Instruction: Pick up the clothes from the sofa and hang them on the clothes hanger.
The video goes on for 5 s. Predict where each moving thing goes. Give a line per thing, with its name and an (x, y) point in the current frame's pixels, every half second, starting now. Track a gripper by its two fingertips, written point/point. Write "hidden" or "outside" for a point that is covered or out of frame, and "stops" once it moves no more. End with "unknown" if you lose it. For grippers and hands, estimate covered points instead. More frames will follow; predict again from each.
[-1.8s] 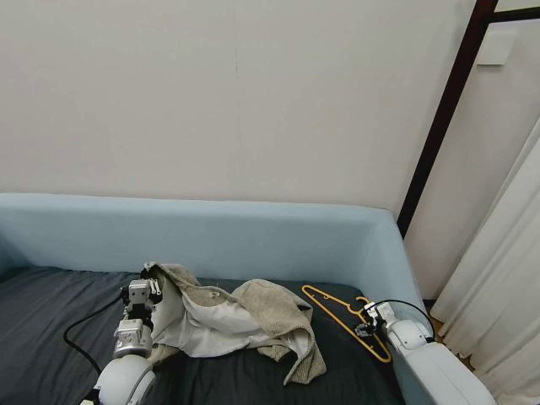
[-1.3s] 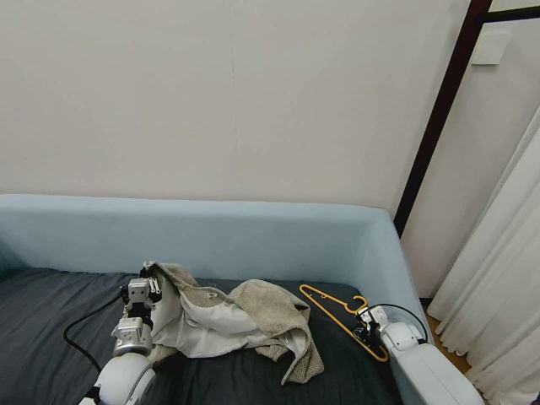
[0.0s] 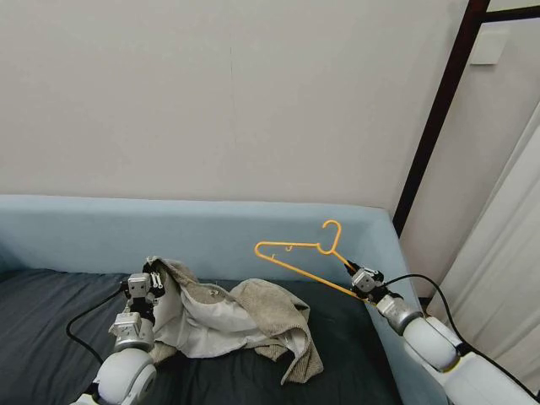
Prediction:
beige knit jacket: (235, 320) (225, 318) (221, 318) (223, 321) (221, 319) (220, 318) (221, 323) (222, 319) (227, 314) (228, 315) (227, 319)
yellow plastic hanger: (320, 263) (282, 278) (262, 287) (254, 283) (246, 280) (248, 280) (246, 286) (242, 276) (238, 260) (241, 259) (232, 264)
robot's left gripper: (152, 260)/(153, 260) (159, 254)/(160, 254) (168, 254)/(169, 254) (184, 264)/(185, 264) (211, 275)/(212, 275) (212, 292)/(213, 292) (239, 292)/(240, 292) (237, 300)/(238, 300) (216, 294)/(229, 298) (183, 280)/(216, 295) (178, 244)/(201, 271)
robot's right gripper: (347, 263)/(346, 264) (299, 283)/(299, 285) (289, 289)/(288, 290) (283, 285)/(283, 286) (274, 283)/(274, 284) (280, 281)/(279, 282) (278, 287)/(277, 288) (273, 270)/(272, 271) (272, 258)/(271, 259) (280, 256)/(279, 256) (267, 261)/(266, 262)

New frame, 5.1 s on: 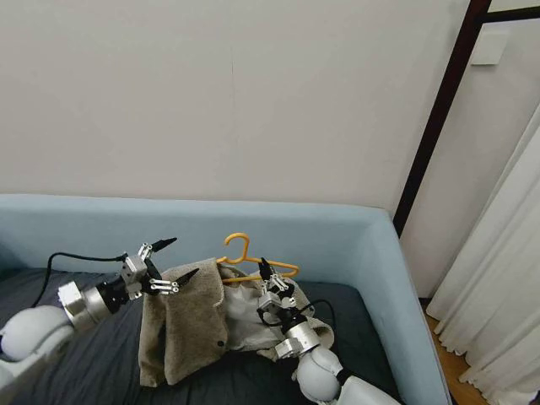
beige knit jacket: (227, 320) (220, 324) (219, 326) (218, 329) (218, 329) (220, 324) (220, 321) (219, 321) (218, 322) (219, 321) (222, 320)
yellow plastic hanger: (229, 265) (221, 269) (221, 270) (223, 270) (224, 268) (218, 260) (216, 255) (215, 254) (214, 256) (215, 261) (217, 266)
robot's left gripper: (175, 241)/(196, 269) (182, 256)/(189, 287) (200, 267)/(203, 288) (205, 275)/(206, 280) (208, 278)/(208, 279) (202, 268)/(202, 268) stops
robot's right gripper: (263, 262)/(262, 262) (249, 263)/(248, 264) (250, 260)/(249, 261) (247, 256)/(246, 257) (250, 254)/(243, 258) (251, 282)/(236, 303) (269, 294)/(264, 318) (276, 308)/(280, 331) (272, 302)/(271, 321) (270, 308)/(269, 314) (274, 288)/(274, 288)

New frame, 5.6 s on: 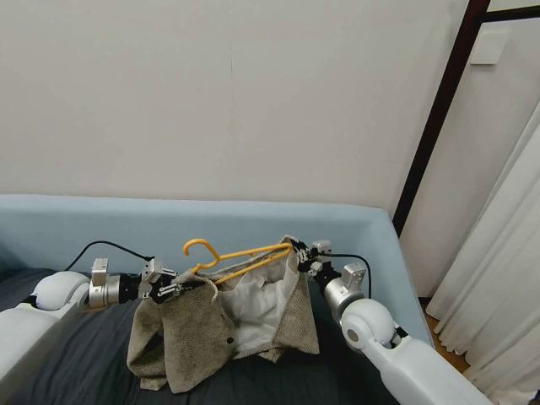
beige knit jacket: (224, 318) (224, 316) (224, 313) (224, 313) (221, 315) (218, 307) (217, 286) (218, 292) (219, 306) (220, 319) (223, 323)
yellow plastic hanger: (219, 272) (215, 271) (212, 270) (212, 269) (218, 272) (219, 255) (213, 234) (217, 241) (226, 256) (234, 270) (236, 275)
robot's left gripper: (201, 281)/(202, 282) (201, 278)/(201, 279) (192, 276)/(192, 277) (192, 276)/(193, 277) (200, 276)/(200, 277) (206, 260)/(206, 261) (196, 241)/(196, 242) (198, 244)/(198, 245) (204, 262)/(204, 263) (215, 266)/(215, 268) (216, 272)/(216, 274)
robot's right gripper: (294, 240)/(294, 240) (281, 221)/(281, 221) (296, 224)/(296, 224) (296, 222)/(296, 222) (272, 228)/(272, 228) (255, 268)/(255, 268) (242, 306)/(235, 322) (289, 227)/(266, 254) (291, 250)/(274, 281) (277, 273)/(266, 306) (265, 281)/(260, 297)

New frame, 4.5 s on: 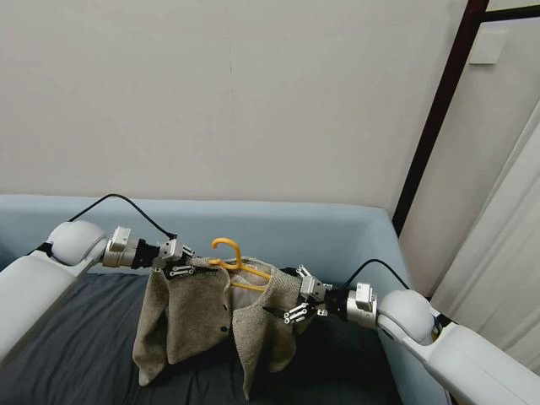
beige knit jacket: (220, 319) (223, 323) (232, 313) (244, 293) (256, 274) (289, 276) (308, 274) (356, 269) (413, 263) (446, 239) (459, 215)
yellow plastic hanger: (234, 270) (236, 275) (242, 262) (249, 236) (256, 209) (287, 200) (304, 189) (354, 170) (412, 149) (491, 137) (496, 108)
robot's left gripper: (215, 266)/(215, 268) (216, 272)/(216, 274) (218, 272)/(218, 273) (222, 256)/(222, 268) (190, 195)/(200, 221) (167, 205)/(192, 222) (173, 228)/(202, 242) (178, 249)/(208, 260) (175, 250)/(205, 260) stops
robot's right gripper: (277, 273)/(266, 306) (265, 281)/(260, 297) (265, 288)/(263, 294) (263, 271)/(262, 274) (288, 229)/(286, 231) (317, 216)/(315, 218) (331, 206)/(328, 209) (352, 198)/(349, 200) (434, 168)/(429, 169) (505, 154)/(499, 155) (514, 127)/(509, 127)

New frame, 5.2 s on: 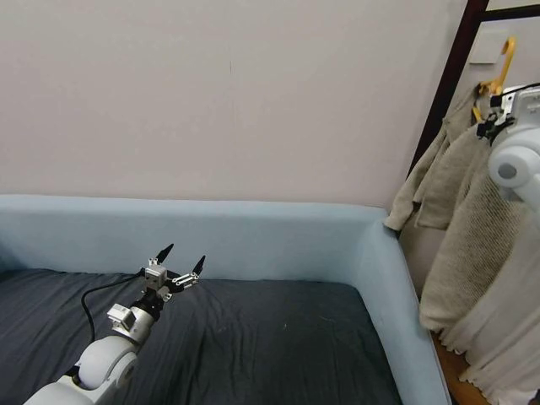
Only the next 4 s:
beige knit jacket: (464, 205) (465, 178) (464, 156) (460, 158) (456, 160) (439, 157) (455, 150) (453, 148) (452, 147)
yellow plastic hanger: (498, 97) (498, 70) (498, 50) (495, 56) (492, 62) (486, 59) (494, 56) stops
robot's left gripper: (173, 247)/(202, 257) (169, 245)/(199, 254) (167, 241)/(197, 250) (165, 240)/(195, 249) (163, 242)/(194, 251) (138, 248)/(171, 248) (129, 284)/(169, 278) (136, 312)/(177, 301) (134, 299)/(174, 289)
robot's right gripper: (500, 105)/(495, 105) (508, 69)/(503, 70) (496, 55)/(491, 56) (499, 63)/(494, 63) (487, 69)/(473, 71) (459, 110)/(421, 111) (421, 240)/(381, 244) (436, 300)/(390, 298) (441, 288)/(395, 287)

